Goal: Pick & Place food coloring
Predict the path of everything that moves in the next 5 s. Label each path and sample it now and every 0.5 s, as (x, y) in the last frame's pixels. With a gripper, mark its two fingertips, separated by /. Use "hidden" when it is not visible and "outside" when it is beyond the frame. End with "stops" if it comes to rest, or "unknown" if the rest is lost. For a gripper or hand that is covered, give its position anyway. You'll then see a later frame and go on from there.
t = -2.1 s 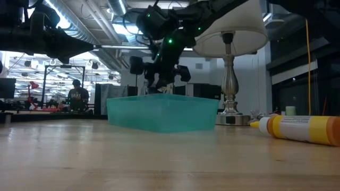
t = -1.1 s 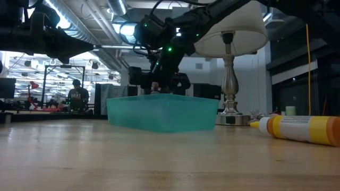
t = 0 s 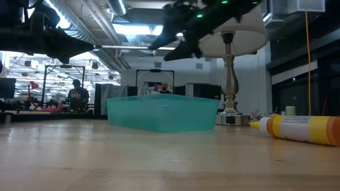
orange food coloring bottle: hidden hidden hidden hidden hidden hidden hidden (281, 97) (225, 89) (169, 80) (167, 101)
robot's right gripper: (151, 46)/(164, 58) (204, 49)/(213, 70) (297, 97)/(295, 108) (313, 107)/(307, 116) (327, 124)/(313, 128) (323, 133)/(311, 134) (310, 122)/(305, 124) (243, 81)/(244, 84) (176, 51)/(182, 55) (164, 67)/(172, 69) (163, 85)/(170, 86)

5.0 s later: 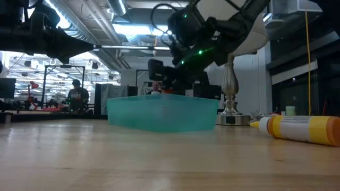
orange food coloring bottle: (167, 101) (167, 104) (167, 107) (167, 110) (166, 114) stops
robot's right gripper: (163, 85)/(170, 86) (161, 92)/(172, 94) (160, 91)/(174, 93) (160, 91)/(173, 93) (160, 91)/(173, 93) (158, 92)/(172, 94) (164, 61)/(176, 64) (213, 41)/(223, 55) (257, 66)/(270, 79) (267, 109)/(281, 112) (259, 129)/(275, 130)

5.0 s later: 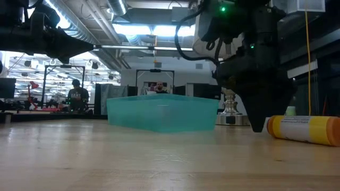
yellow food coloring bottle: (300, 129) (300, 129) (264, 103) (217, 75) (185, 63) (166, 67) (168, 97) (166, 105) stops
robot's right gripper: (259, 129)/(275, 130) (263, 130)/(273, 130) (243, 110)/(251, 112) (197, 65)/(204, 69) (172, 30)/(180, 34) (159, 50)/(167, 52) (163, 82)/(171, 82) (159, 91)/(169, 92) (154, 85)/(168, 86) (160, 52)/(172, 52) (204, 7)/(212, 12)

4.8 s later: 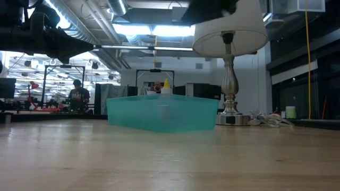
robot's right gripper: (181, 21)/(189, 22) (242, 1)/(249, 14) (300, 6)/(323, 15) outside outside outside outside outside outside outside outside

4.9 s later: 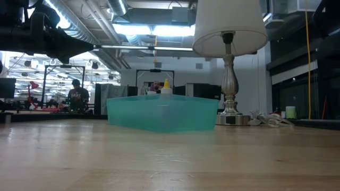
blue food coloring bottle: hidden hidden (334, 92) (302, 91) (247, 83) (204, 74) (188, 80) (188, 91) (187, 100) (184, 105) (183, 105)
robot's right gripper: outside outside (331, 84)/outside (272, 76)/(285, 80) (236, 70)/(247, 76) (194, 58)/(202, 64) (184, 62)/(191, 65) (180, 73)/(187, 75) (185, 84)/(192, 86) (179, 88)/(187, 90) (176, 89)/(186, 91)

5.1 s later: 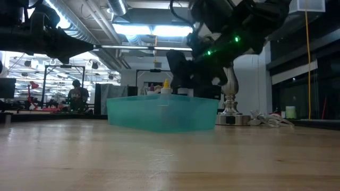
robot's right gripper: (173, 85)/(184, 88) (176, 53)/(191, 56) (210, 36)/(229, 46) (273, 49)/(302, 53) (297, 81)/(337, 84) outside outside outside outside outside (273, 101)/(286, 108)

